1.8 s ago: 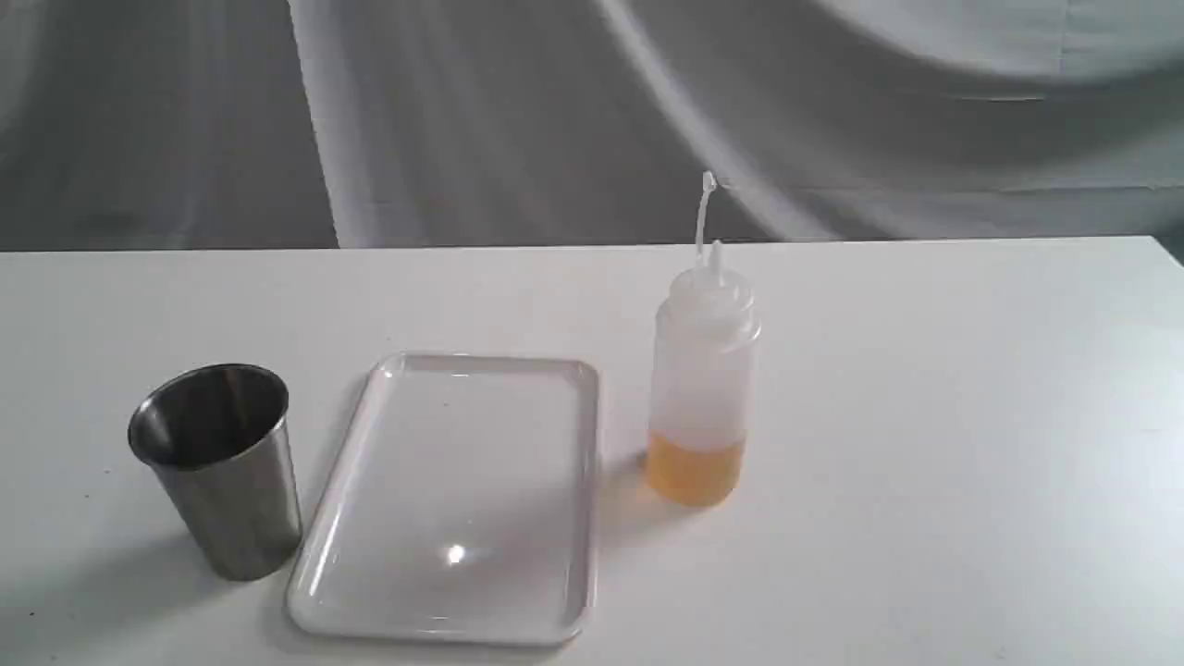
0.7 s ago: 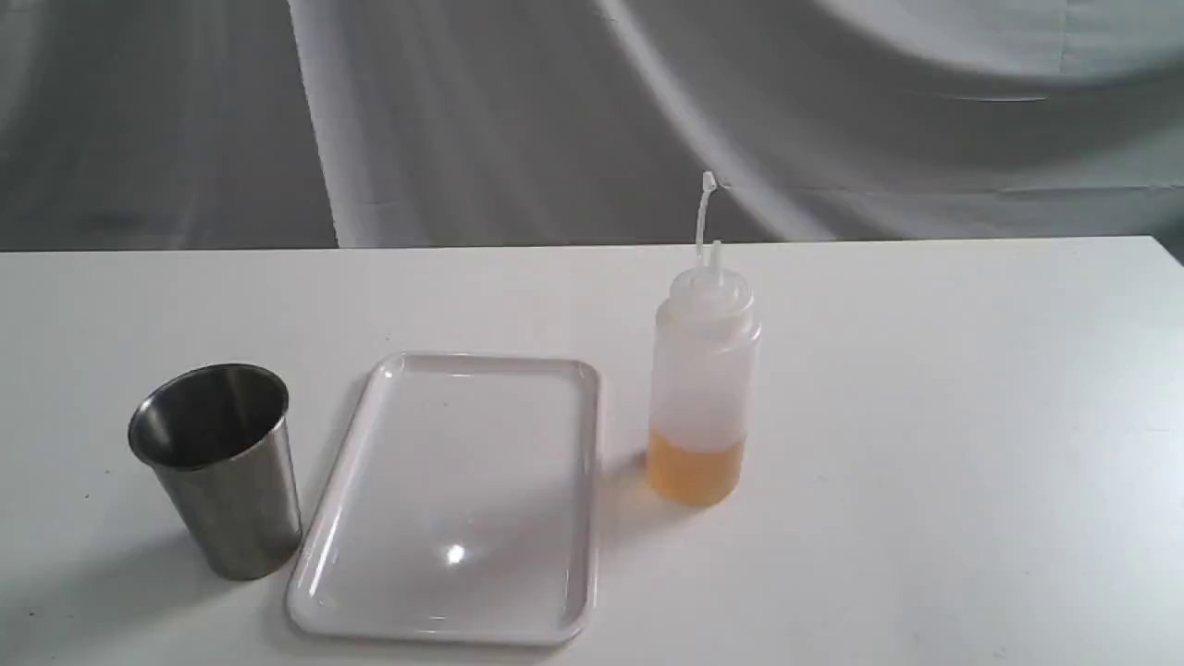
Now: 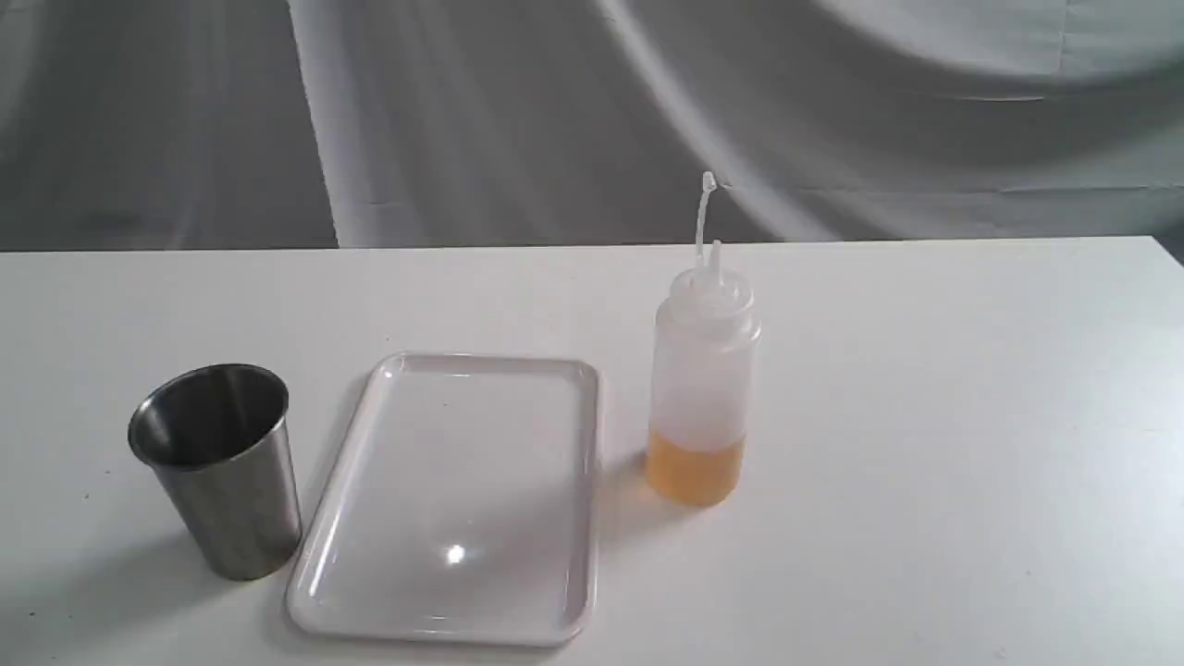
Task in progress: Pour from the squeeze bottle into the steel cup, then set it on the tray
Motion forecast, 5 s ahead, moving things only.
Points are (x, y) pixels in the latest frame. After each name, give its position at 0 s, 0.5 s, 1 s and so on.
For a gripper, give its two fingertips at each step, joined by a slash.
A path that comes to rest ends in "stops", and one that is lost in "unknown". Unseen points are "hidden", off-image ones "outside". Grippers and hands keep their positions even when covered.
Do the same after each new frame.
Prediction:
robot's right gripper: outside outside outside outside outside outside (814, 260)/(814, 260) (799, 378)/(799, 378) (764, 397)/(764, 397) (740, 412)/(776, 399) (679, 441)/(829, 386)

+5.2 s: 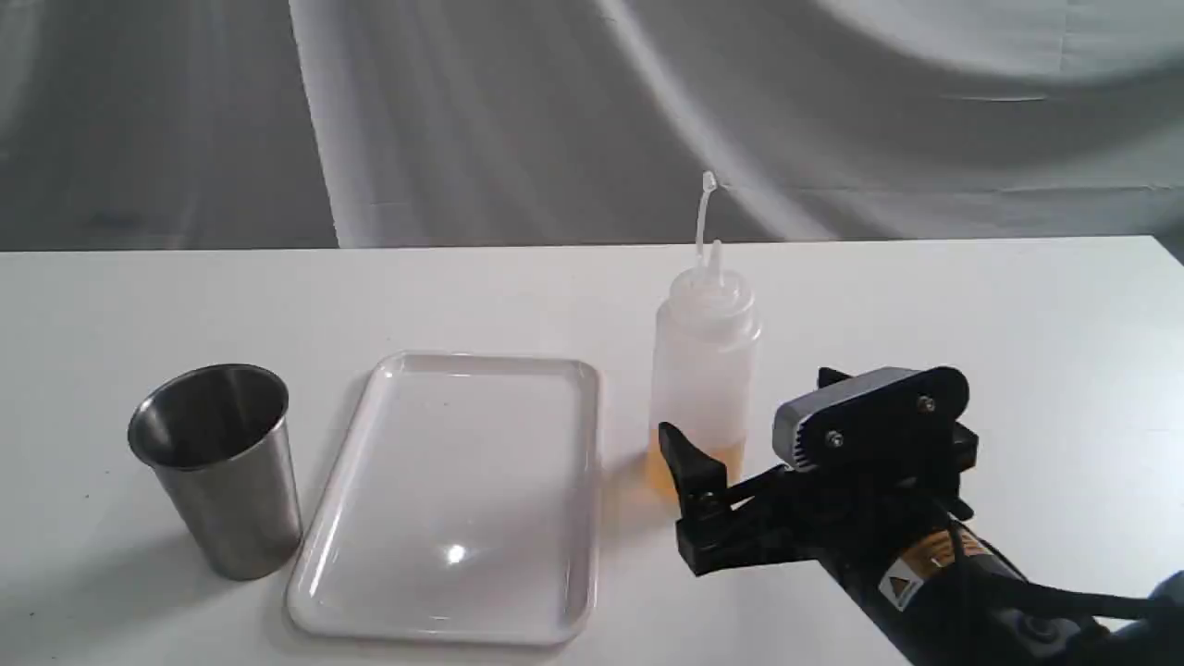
translucent squeeze bottle with amber liquid: (701, 383) (701, 383) (701, 383) (701, 383) (701, 383) (701, 383) (701, 383) (700, 382) (691, 333) (623, 226) (543, 110)
robot's right gripper: (671, 438)/(820, 385) (645, 423)/(787, 382) (623, 449)/(758, 406) (635, 407)/(766, 376) (626, 430)/(751, 393) (616, 417)/(739, 379) (622, 435)/(743, 400) (642, 422)/(724, 399) (627, 386)/(710, 359) (627, 259)/(719, 218) (543, 193)/(635, 135)

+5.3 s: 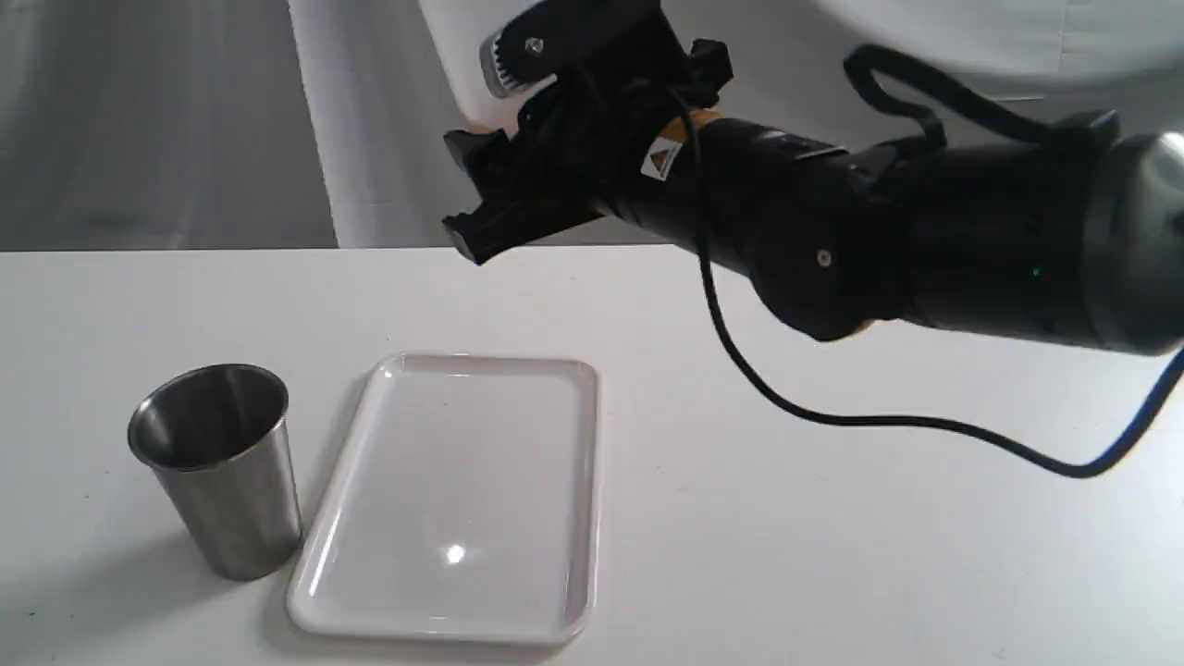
translucent squeeze bottle with amber liquid: (494, 41) (485, 7) (431, 19) (397, 52) (366, 112) (350, 162) (351, 213) (365, 230) (381, 237) (363, 279) (366, 287)
robot's right gripper: (464, 143)/(559, 78) (463, 100)/(555, 26) (393, 110)/(490, 40) (434, 205)/(505, 123) (398, 206)/(455, 109) (402, 249)/(443, 146) (423, 270)/(452, 166) (434, 302)/(449, 198) (453, 285)/(465, 181) (440, 316)/(443, 214) (448, 311)/(431, 210)

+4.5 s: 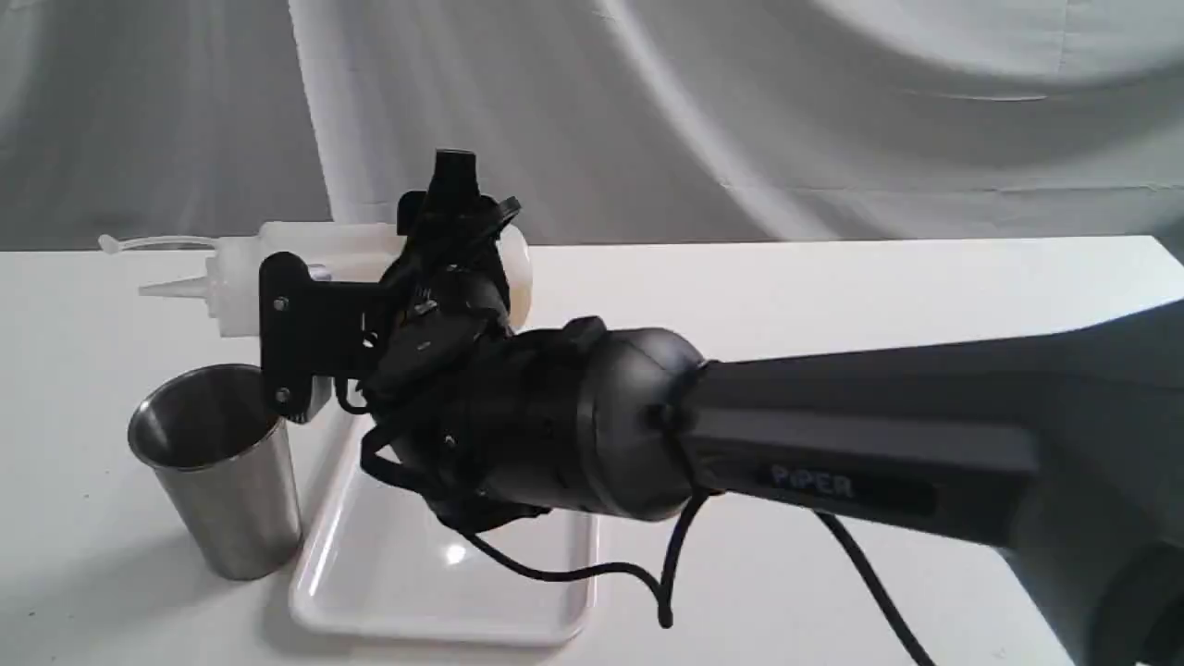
translucent squeeze bottle with amber liquid: (363, 279) (366, 287) (379, 283) (401, 269) (402, 264) (416, 263) (420, 270) (413, 265) (406, 253) (401, 212) (440, 170)
robot's right gripper: (440, 316)/(443, 214) (448, 311)/(431, 210) (467, 303)/(438, 204) (488, 286)/(456, 188) (485, 276)/(451, 179) (499, 269)/(456, 176) (501, 269)/(446, 181) (502, 268)/(446, 180) (487, 273)/(463, 174) (434, 276)/(487, 189) (408, 246)/(512, 220)

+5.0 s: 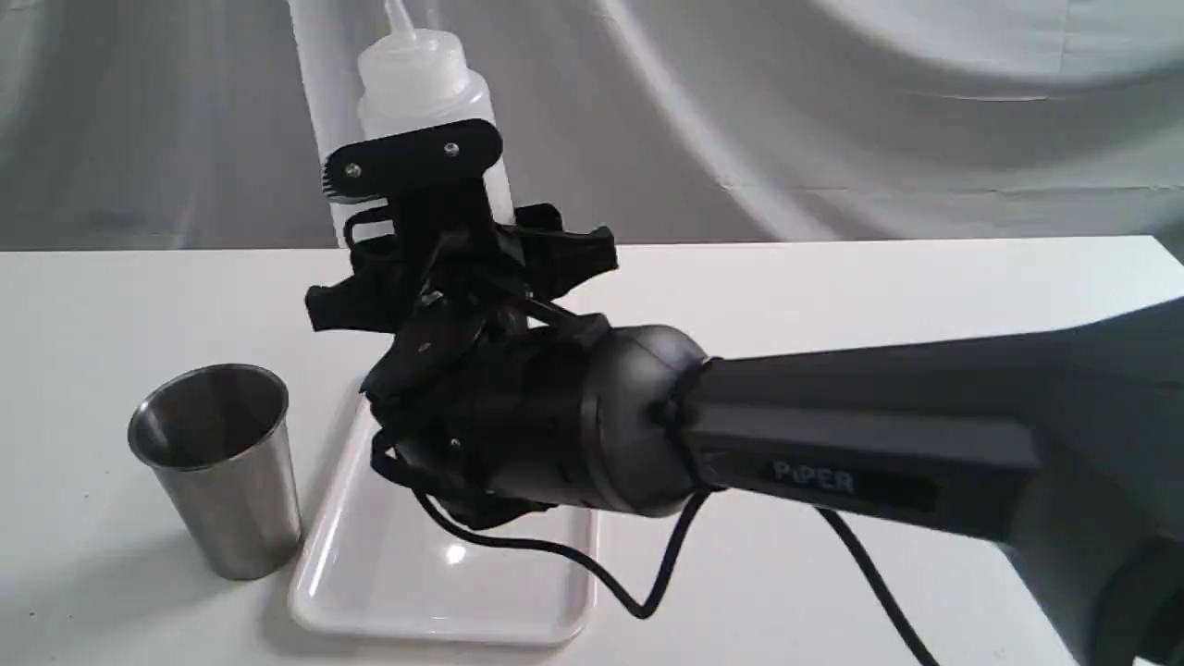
translucent squeeze bottle with amber liquid: (440, 170) (466, 174) (473, 202) (438, 213) (341, 200) (308, 191) (374, 219) (397, 267) (402, 319) (402, 353) (414, 360)
robot's right gripper: (408, 246)/(512, 220) (411, 236)/(518, 235) (436, 272)/(539, 259) (403, 285)/(502, 263) (329, 299)/(424, 263) (254, 272)/(347, 218) (328, 279)/(422, 231) (349, 335)/(438, 286) (353, 379)/(437, 325) (358, 412)/(438, 356) (372, 416)/(454, 367)

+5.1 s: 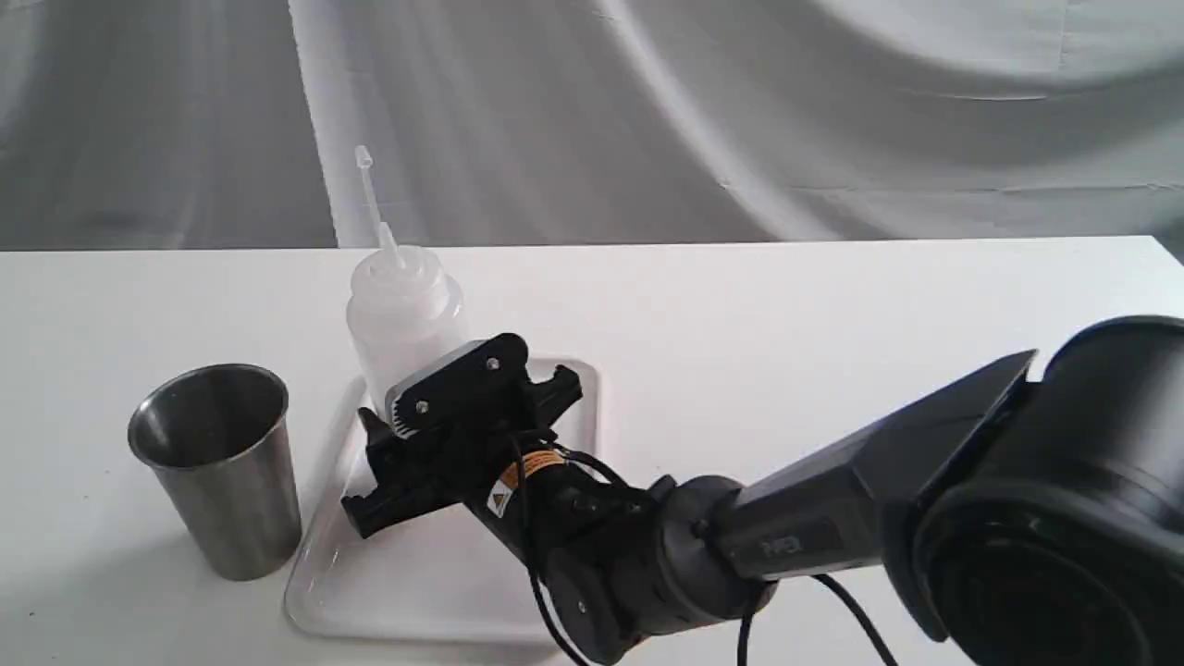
translucent squeeze bottle with amber liquid: (416, 361) (424, 376) (429, 392) (433, 392) (435, 391) (437, 390) (431, 395) stops
robot's right gripper: (374, 418)/(455, 370) (383, 431)/(464, 386) (390, 446)/(470, 401) (393, 445)/(474, 401) (390, 448)/(477, 403) (373, 464)/(481, 410) (372, 471)/(482, 412) (394, 481)/(508, 418) (448, 492)/(572, 419) (561, 476)/(652, 418) (713, 464)/(713, 463)

